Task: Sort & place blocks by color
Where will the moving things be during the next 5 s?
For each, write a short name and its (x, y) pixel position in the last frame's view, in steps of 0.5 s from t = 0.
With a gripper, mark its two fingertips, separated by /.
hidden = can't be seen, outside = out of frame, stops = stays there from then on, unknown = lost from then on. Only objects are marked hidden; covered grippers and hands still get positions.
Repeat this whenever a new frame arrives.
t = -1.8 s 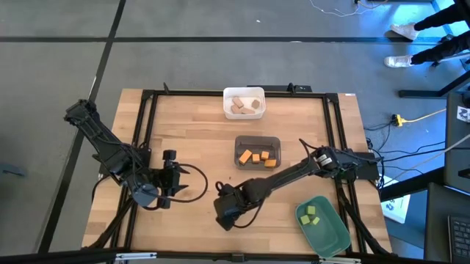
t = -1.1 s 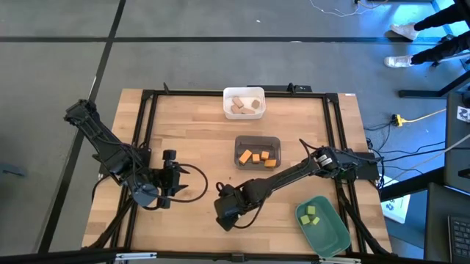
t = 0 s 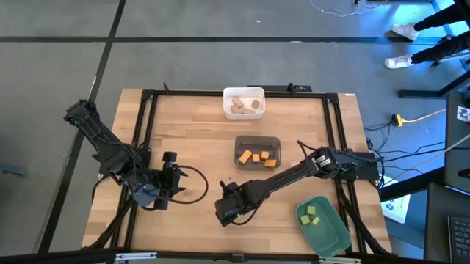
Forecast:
green block: (237, 215) hidden hidden hidden hidden hidden hidden hidden hidden hidden (318, 240)
robot's right gripper: (232, 213)/(239, 209) (232, 218)/(239, 214) (233, 219)/(240, 214) (236, 218)/(240, 215) (239, 212)/(242, 210) (262, 207)/(265, 205) (304, 221)/(307, 220) (314, 226)/(317, 224) (313, 225)/(320, 221) (314, 226)/(321, 221) (287, 207)/(293, 202)

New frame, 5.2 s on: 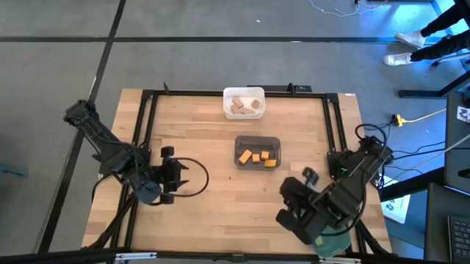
robot's left gripper: (190, 170)/(189, 181) (183, 164)/(183, 165) (164, 140)/(164, 140) (150, 121)/(150, 121) (147, 118)/(147, 118) (153, 131)/(153, 131) (155, 141)/(155, 141) (166, 157)/(166, 157) (171, 163)/(171, 163) (176, 169)/(176, 169) (179, 171)/(179, 171)
robot's right gripper: (281, 194)/(283, 191) (276, 152)/(277, 152) (304, 117)/(304, 117) (331, 109)/(331, 109) (337, 111)/(337, 111) (330, 115)/(330, 115) (315, 128)/(315, 128) (302, 146)/(302, 146) (300, 152)/(300, 152) stops

